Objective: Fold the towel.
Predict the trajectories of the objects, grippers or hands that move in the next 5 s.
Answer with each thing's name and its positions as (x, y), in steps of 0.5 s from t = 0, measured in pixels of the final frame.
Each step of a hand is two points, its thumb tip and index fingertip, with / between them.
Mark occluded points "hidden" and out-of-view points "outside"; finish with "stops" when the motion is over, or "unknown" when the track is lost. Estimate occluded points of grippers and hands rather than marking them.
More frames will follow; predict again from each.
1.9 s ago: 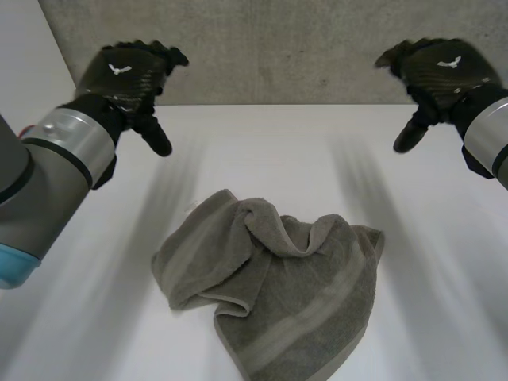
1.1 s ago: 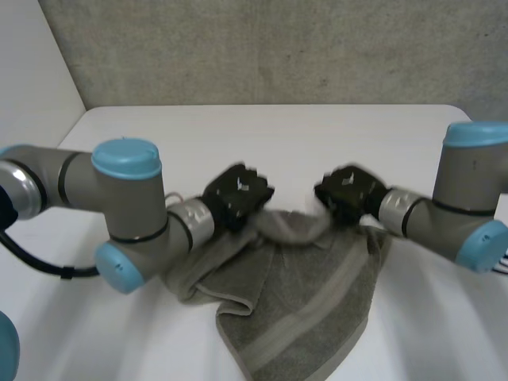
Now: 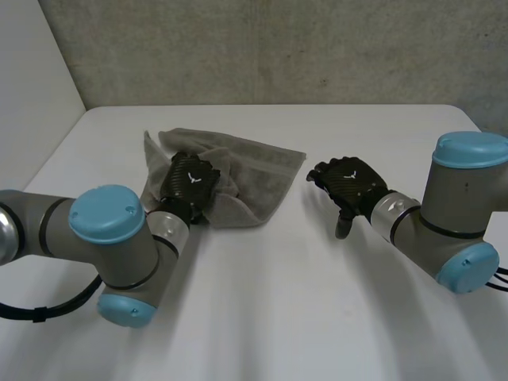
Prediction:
gray towel: (220, 177) (193, 179) (179, 197) (210, 182) (256, 222) (252, 12) (245, 183) (254, 197) (256, 206) (258, 194) (270, 195)
left robot hand: (213, 198)/(218, 179) (170, 129)/(183, 111) (152, 125)/(162, 105) (161, 131)/(172, 106) (190, 175)/(197, 157) (148, 22)/(151, 0) (184, 205)/(190, 188) (146, 220)/(167, 141) (133, 240)/(160, 187) (124, 192)/(138, 163) (121, 151)/(128, 134)
right robot hand: (341, 237)/(308, 179) (281, 216)/(256, 155) (251, 221)/(245, 194) (326, 121)/(319, 114) (355, 186)/(343, 175) (369, 0)/(357, 0) (334, 207)/(321, 193) (359, 210)/(347, 195) (379, 220)/(368, 208) (393, 183)/(383, 170) (407, 160)/(395, 148)

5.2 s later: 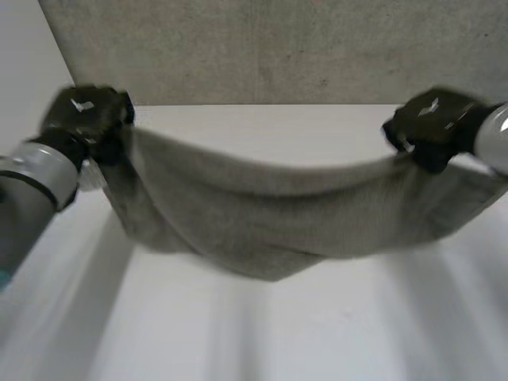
gray towel: (281, 202) (266, 67) (248, 163) (256, 171) (256, 170) (256, 169) (256, 172) (260, 172) (287, 209) (289, 212) (285, 208)
left robot hand: (123, 140)/(131, 120) (105, 0)/(111, 0) (127, 164)/(130, 148) (124, 184)/(128, 171) (116, 179)/(119, 167) (112, 179)/(116, 167) (112, 180)/(116, 168) (111, 182)/(116, 169) (110, 192)/(119, 175) (124, 200)/(132, 164) (140, 208)/(148, 149)
right robot hand: (413, 160)/(398, 148) (401, 0)/(389, 0) (348, 179)/(333, 165) (360, 213)/(348, 199) (379, 211)/(373, 197) (386, 209)/(382, 196) (385, 214)/(380, 203) (401, 187)/(392, 176) (429, 204)/(413, 195) (430, 221)/(411, 199) (424, 237)/(403, 200)

